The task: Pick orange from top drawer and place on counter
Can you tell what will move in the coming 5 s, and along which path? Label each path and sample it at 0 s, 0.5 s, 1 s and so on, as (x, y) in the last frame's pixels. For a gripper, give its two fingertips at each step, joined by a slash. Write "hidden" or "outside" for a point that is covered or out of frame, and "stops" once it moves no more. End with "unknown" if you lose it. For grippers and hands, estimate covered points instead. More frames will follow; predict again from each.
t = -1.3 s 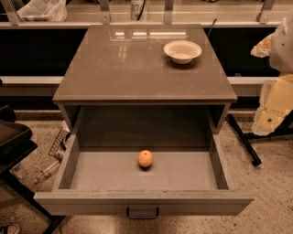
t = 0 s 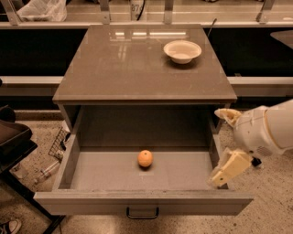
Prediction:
orange: (145, 159) (145, 159) (145, 159) (145, 159) (145, 159) (145, 159) (145, 159) (145, 159) (144, 159) (143, 154) (142, 138)
robot gripper: (216, 112)/(211, 184) (200, 116)/(190, 182) (198, 114)/(188, 179) (178, 120)/(169, 182) (155, 131)/(148, 187) (148, 132)/(141, 185) (141, 134)/(133, 183) (135, 143)/(130, 176) (132, 147)/(128, 173) (130, 144)/(127, 168) (126, 131)/(123, 153)

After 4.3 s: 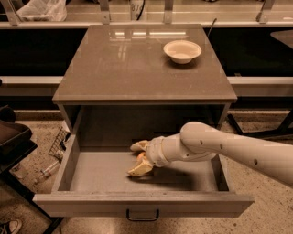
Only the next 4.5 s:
orange: (144, 159) (143, 144) (141, 128) (126, 92) (111, 56) (105, 65) (98, 73) (93, 79) stops
robot gripper: (131, 148)/(128, 173) (127, 136)/(125, 158) (124, 123)/(121, 144) (109, 90)/(106, 106) (94, 56)/(92, 69) (88, 63)/(86, 74) (83, 69)/(80, 80) (78, 73)/(76, 83) (77, 72)/(74, 84) (78, 69)/(74, 89)

